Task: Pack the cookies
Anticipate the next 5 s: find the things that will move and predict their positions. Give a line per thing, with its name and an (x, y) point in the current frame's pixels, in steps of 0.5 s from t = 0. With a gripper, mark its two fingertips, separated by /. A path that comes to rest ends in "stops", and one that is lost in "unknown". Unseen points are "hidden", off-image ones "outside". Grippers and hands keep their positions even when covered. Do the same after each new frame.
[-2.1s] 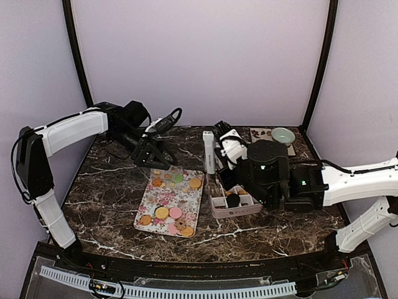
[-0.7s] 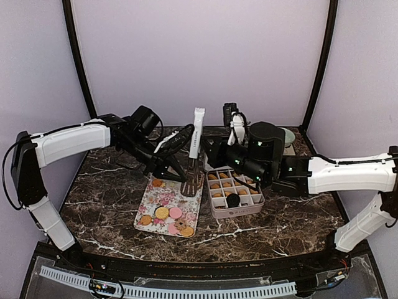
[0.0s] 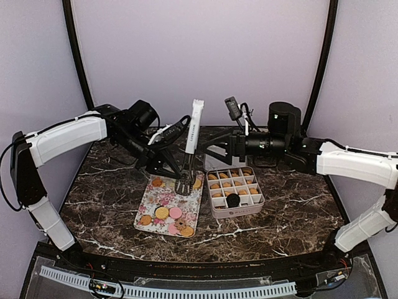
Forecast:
white-handled metal tongs: (191, 148) (192, 156) (193, 164) (193, 167) (195, 165) (211, 162) (240, 166) (233, 163) (224, 159) (215, 155) (173, 184)
robot's left gripper: (181, 177)/(181, 177) (180, 183)/(179, 183) (179, 190)/(178, 190) (177, 190)/(177, 191) (177, 191)/(176, 193) (170, 168)/(168, 181) (144, 153)/(147, 163) (145, 155)/(147, 164) (145, 156)/(147, 165) (129, 150)/(134, 154) (121, 157)/(127, 157)
robot's right gripper: (201, 148)/(208, 141) (191, 154)/(193, 146) (194, 145)/(195, 142) (193, 158)/(194, 155) (194, 158)/(195, 156) (206, 153)/(209, 150) (238, 161)/(244, 157) (246, 168)/(254, 164) (245, 166)/(252, 162) (217, 148)/(224, 145) (158, 179)/(167, 170)

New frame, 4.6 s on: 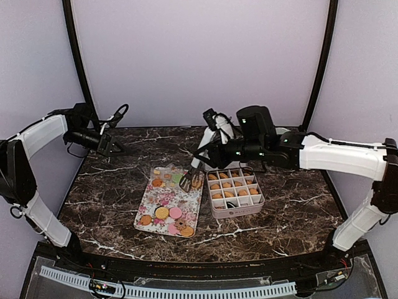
white-handled metal tongs: (198, 159) (163, 194) (165, 194) (165, 190) (185, 182) (240, 175) (247, 175) (252, 176) (235, 176) (203, 177) (194, 185)
large round golden cookie: (162, 212) (162, 212) (162, 211) (164, 209) (182, 202) (233, 197) (239, 197) (243, 198) stops
robot's left gripper: (124, 152)/(129, 153) (121, 157)/(127, 157) (122, 157)/(126, 156) (122, 159)/(127, 159) (123, 159)/(126, 159) (126, 161)/(129, 161) stops
robot's right gripper: (195, 155)/(202, 150) (154, 180)/(163, 170) (155, 180)/(161, 173) (156, 177)/(162, 171) (173, 154)/(180, 148) (241, 155)/(247, 151) (250, 157)/(257, 153) (251, 157)/(259, 152) (244, 141)/(252, 137) (199, 154)/(207, 149) (176, 161)/(184, 155)

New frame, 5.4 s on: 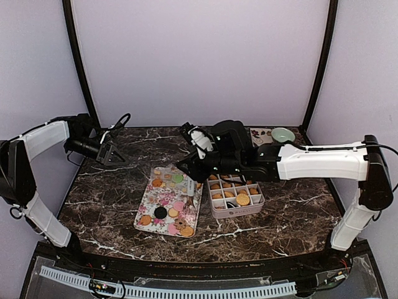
white-handled metal tongs: (190, 191) (187, 189) (181, 186) (181, 186) (183, 186) (182, 181) (178, 174) (174, 169) (171, 165) (170, 163) (170, 159)
robot's left gripper: (127, 163)/(129, 163) (127, 163)/(129, 163) (127, 163)/(129, 163) (127, 163)/(129, 163) (127, 163)/(129, 163) (127, 163)/(129, 163) (141, 173)/(139, 175) (159, 181)/(151, 184) (157, 182)/(153, 185) (156, 184)/(154, 185) (157, 177)/(157, 177)
robot's right gripper: (177, 166)/(185, 160) (180, 169)/(185, 164) (170, 159)/(176, 154) (168, 163)/(175, 156) (167, 160)/(172, 157) (167, 158)/(171, 155) (166, 148)/(170, 145) (169, 129)/(173, 128) (167, 130)/(170, 129) (169, 124)/(172, 124) (184, 132)/(195, 134)

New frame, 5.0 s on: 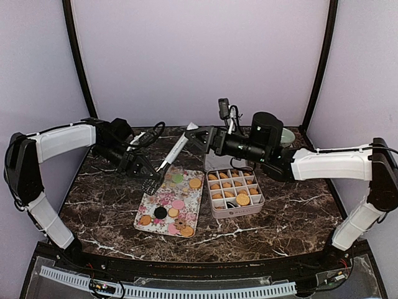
white-handled metal tongs: (170, 159) (172, 153) (171, 152) (172, 154) (176, 167) (175, 176) (172, 180) (173, 181) (175, 181) (182, 180) (204, 158)
round pink cookie: (178, 204) (178, 204) (178, 204) (178, 204) (178, 204) (178, 204) (178, 204) (179, 203) (179, 203) (184, 202) (201, 182)
robot's left gripper: (158, 177)/(157, 177) (159, 172)/(159, 172) (158, 171)/(158, 171) (159, 171)/(157, 172) (150, 165)/(150, 169) (137, 164)/(141, 167) stops
robot's right gripper: (186, 133)/(197, 135) (180, 143)/(186, 147) (170, 139)/(174, 142) (169, 142)/(172, 143) (176, 151)/(182, 149) (168, 175)/(176, 170) (165, 177)/(175, 170) (167, 175)/(177, 169) (169, 178)/(179, 172) (174, 177)/(183, 172) (197, 146)/(206, 142)

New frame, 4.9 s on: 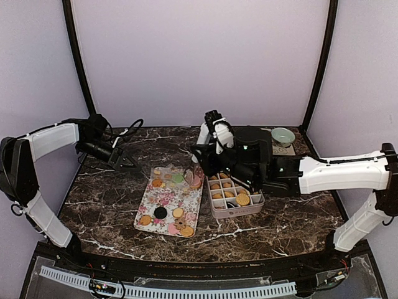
white-handled metal tongs: (198, 157) (256, 168) (259, 171) (261, 174) (261, 169) (246, 151) (189, 162) (172, 189) (170, 192) stops
round pink cookie: (195, 181) (251, 192) (254, 196) (256, 199) stops
robot's left gripper: (136, 166)/(140, 169) (137, 167)/(140, 169) (137, 167)/(140, 169) (137, 167)/(140, 169) (137, 167)/(140, 169) (136, 168)/(140, 170) (129, 167)/(135, 169) stops
robot's right gripper: (192, 147)/(202, 143) (253, 159)/(262, 156) (259, 164)/(268, 162) (257, 162)/(269, 159) (260, 158)/(268, 156) (249, 137)/(256, 136) (177, 153)/(184, 152) (162, 173)/(174, 173) (168, 170)/(184, 171) (200, 148)/(211, 147) (200, 159)/(210, 158)

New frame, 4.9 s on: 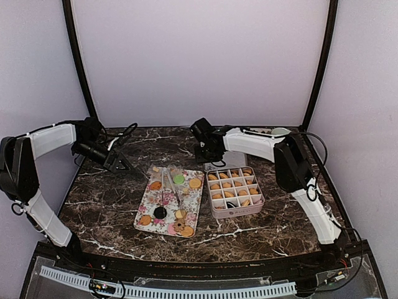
square silver tin lid: (226, 156) (226, 156) (221, 154) (217, 151) (217, 151) (217, 151) (217, 151) (218, 148) (222, 134) (215, 126) (189, 129)
robot's left gripper: (128, 170)/(134, 172) (128, 170)/(134, 172) (128, 169)/(134, 172) (129, 172)/(134, 174) (130, 172)/(134, 173) (130, 171)/(134, 172) (130, 172)/(134, 173) (129, 172)/(134, 174) (129, 172)/(134, 174) (137, 161)/(140, 161) (156, 136)/(158, 130)
robot's right gripper: (201, 159)/(211, 158) (201, 162)/(208, 161) (204, 153)/(204, 153) (206, 119)/(206, 119) (219, 133)/(227, 132) (240, 148)/(250, 147) (237, 153)/(245, 153) (241, 154)/(242, 154) (243, 147)/(243, 147) (245, 131)/(245, 131) (218, 139)/(219, 139)

